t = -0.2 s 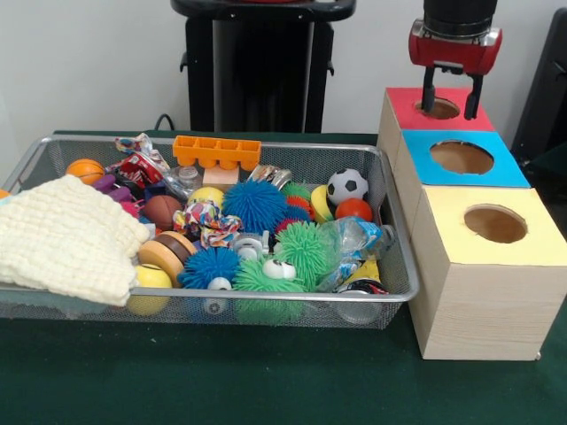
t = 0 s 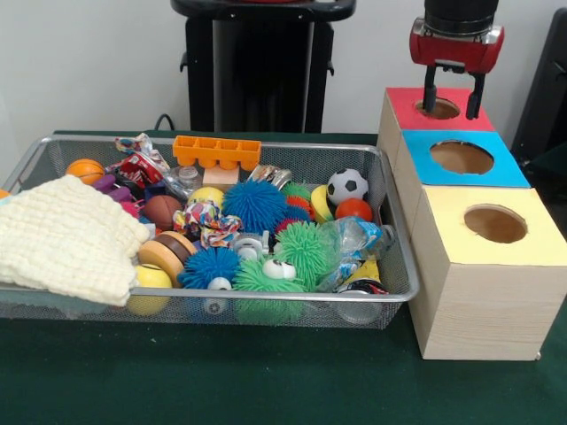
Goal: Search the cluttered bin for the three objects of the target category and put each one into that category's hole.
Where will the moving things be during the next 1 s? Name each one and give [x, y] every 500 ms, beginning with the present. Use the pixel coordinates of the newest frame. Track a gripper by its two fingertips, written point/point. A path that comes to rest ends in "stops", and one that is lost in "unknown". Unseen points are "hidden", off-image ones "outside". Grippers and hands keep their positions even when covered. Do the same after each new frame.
gripper: [460, 115]/[428, 110] [461, 116]/[429, 111] [438, 133]/[407, 127]

